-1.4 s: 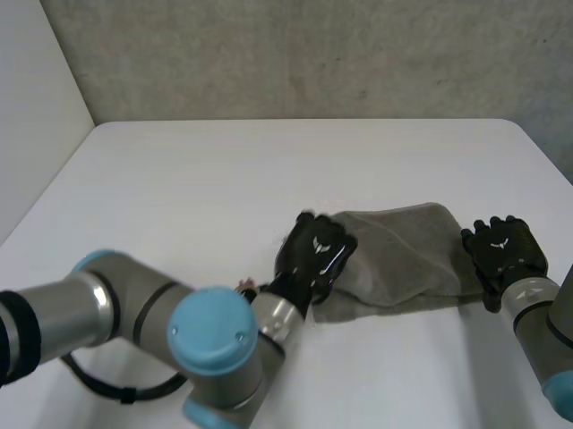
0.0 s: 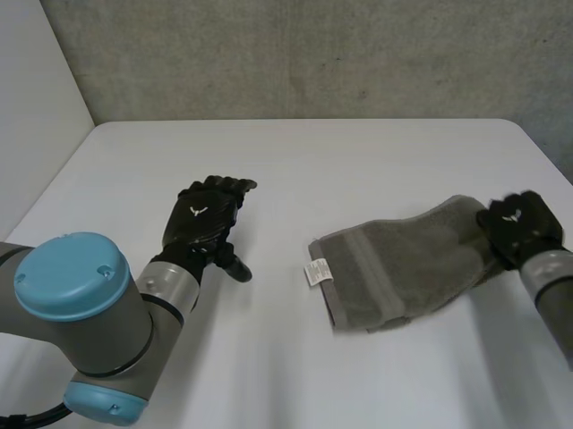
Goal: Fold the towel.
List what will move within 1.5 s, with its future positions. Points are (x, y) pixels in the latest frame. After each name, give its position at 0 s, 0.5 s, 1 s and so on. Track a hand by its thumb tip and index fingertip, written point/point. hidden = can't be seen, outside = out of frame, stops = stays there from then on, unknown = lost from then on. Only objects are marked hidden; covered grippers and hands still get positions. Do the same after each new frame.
grey towel: (404, 265) (385, 273) (365, 281) (365, 282)
left robot hand: (246, 277)/(255, 184) (285, 287)/(296, 196) (324, 297)/(338, 208) (318, 312)/(334, 224)
right robot hand: (501, 263)/(479, 217) (451, 278)/(423, 221) (401, 294)/(367, 224) (411, 276)/(373, 206)

